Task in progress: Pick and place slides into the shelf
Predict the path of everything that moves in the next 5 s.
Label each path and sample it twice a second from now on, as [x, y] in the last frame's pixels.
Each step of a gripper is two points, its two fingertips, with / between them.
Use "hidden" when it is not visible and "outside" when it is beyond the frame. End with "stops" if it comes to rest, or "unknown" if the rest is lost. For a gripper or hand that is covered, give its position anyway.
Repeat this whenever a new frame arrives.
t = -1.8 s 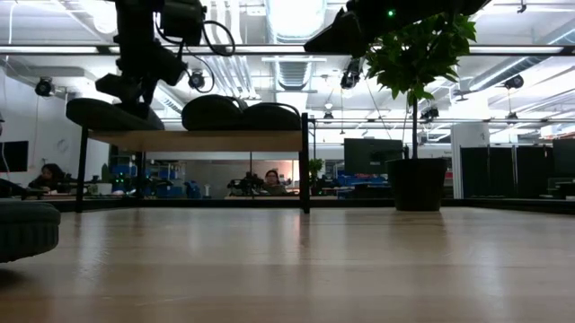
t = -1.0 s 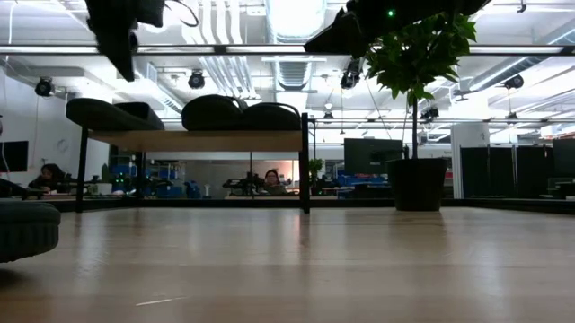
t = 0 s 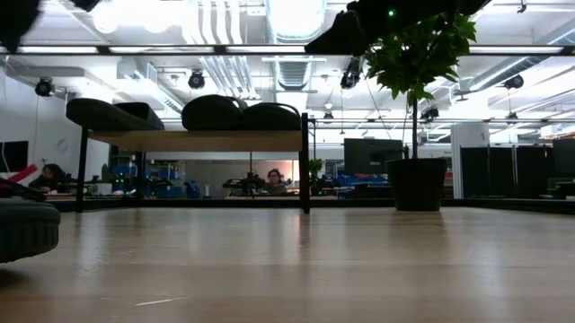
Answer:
black slide sandal: [25, 230] [25, 230] [26, 230] [27, 231] [31, 229] [46, 193] [75, 93] [101, 32] [124, 30] [147, 28] hidden
robot's left gripper: [21, 44]/[36, 14] outside outside outside outside outside outside outside outside outside outside
robot's right gripper: [304, 50]/[306, 49] [304, 51]/[307, 50] [305, 54]/[307, 53] [305, 54]/[307, 53] [305, 54]/[307, 53] [301, 40]/[301, 39] outside outside outside outside outside

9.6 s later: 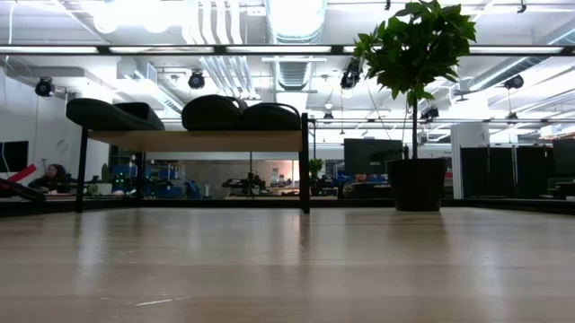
black slide sandal: hidden hidden hidden [267, 9] [224, 18] [195, 26] [211, 38] [186, 48] [173, 62] [163, 83] [157, 97]
robot's left gripper: outside outside outside outside outside [176, 4]/[177, 7] [179, 1]/[179, 0] [167, 19]/[168, 20] [153, 37]/[154, 39] [152, 62]/[152, 64] [155, 86]/[154, 89]

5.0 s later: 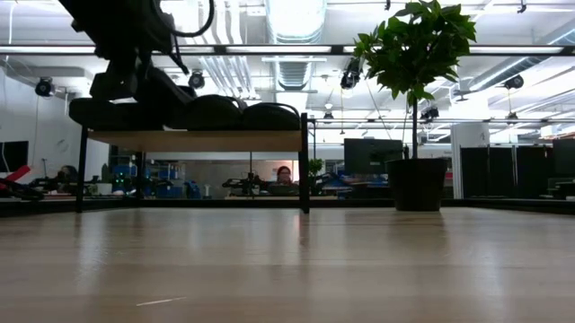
black slide sandal: [157, 97] [153, 105] stops
robot's left gripper: [155, 86]/[154, 89] [143, 99]/[139, 109] [142, 99]/[137, 108] [144, 104]/[136, 115] [153, 88]/[142, 93] [172, 64]/[164, 78] [182, 74]/[175, 87] [180, 86]/[173, 98] [180, 102]/[178, 105] [181, 100]/[181, 100] [176, 109]/[176, 109]

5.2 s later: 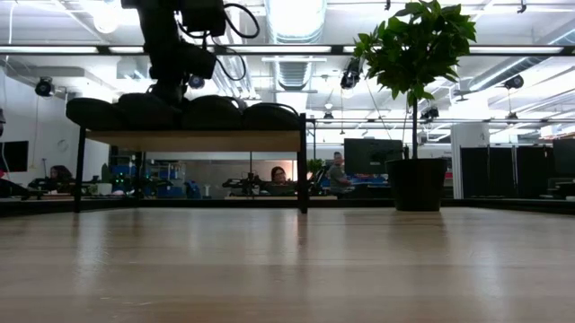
robot's left gripper: [179, 108]/[178, 109] [182, 103]/[180, 112] [202, 61]/[197, 55] outside outside [149, 9]/[149, 9] [112, 15]/[112, 15] [122, 30]/[122, 30] [128, 60]/[128, 60] stops
robot's right gripper: outside outside outside outside outside outside outside outside outside outside/[339, 13] [332, 92]/[332, 93]

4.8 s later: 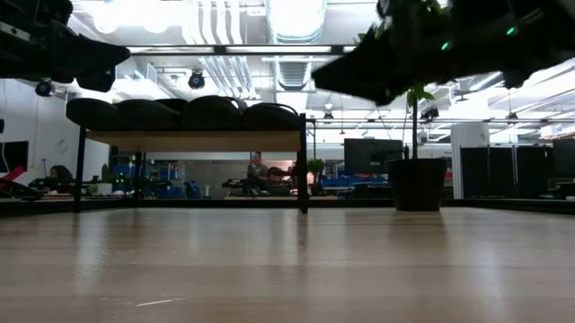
robot's left gripper: [126, 58]/[126, 58] [126, 61]/[126, 61] [128, 62]/[128, 62] [130, 65]/[130, 65] [122, 63]/[122, 63] [118, 80]/[118, 80] [113, 64]/[113, 64] [124, 73]/[124, 73] stops
robot's right gripper: [310, 78]/[313, 85] [377, 91]/[377, 91] [417, 80]/[417, 80] [447, 56]/[447, 56] [447, 70]/[447, 70] [451, 77]/[451, 77] [454, 74]/[454, 74] [452, 83]/[452, 83] stops

